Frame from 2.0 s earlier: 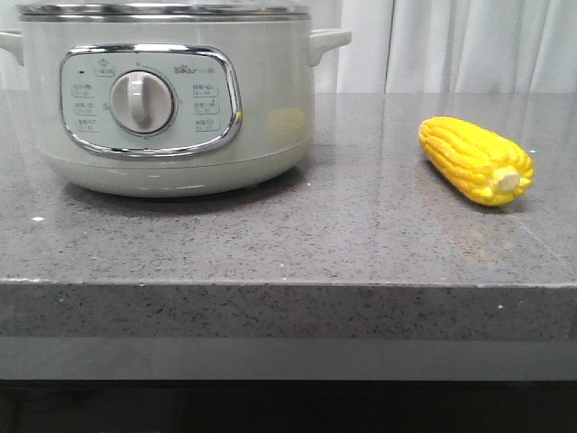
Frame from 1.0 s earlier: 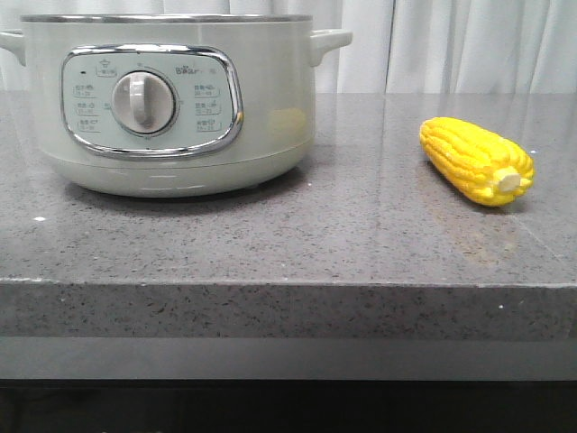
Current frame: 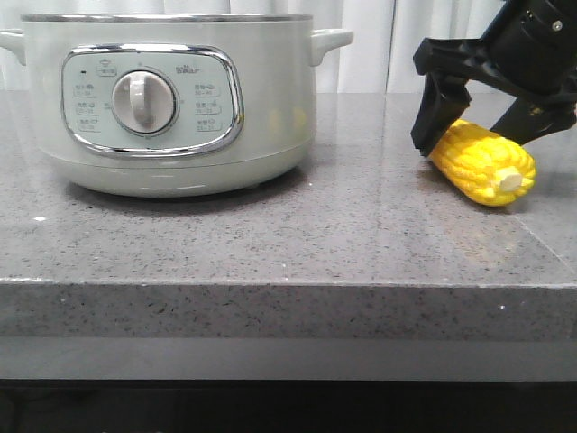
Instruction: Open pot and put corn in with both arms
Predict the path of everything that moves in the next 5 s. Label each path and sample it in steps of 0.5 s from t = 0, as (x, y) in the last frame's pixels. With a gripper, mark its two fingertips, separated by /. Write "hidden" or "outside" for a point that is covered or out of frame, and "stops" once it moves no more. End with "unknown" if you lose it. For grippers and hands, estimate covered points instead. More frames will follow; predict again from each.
yellow corn cob: (474, 161) (466, 95) hidden hidden hidden hidden hidden hidden hidden hidden hidden
robot's right gripper: (445, 135)/(501, 145) (444, 76)/(480, 84) outside (201, 15)/(241, 25) outside outside outside outside outside stops

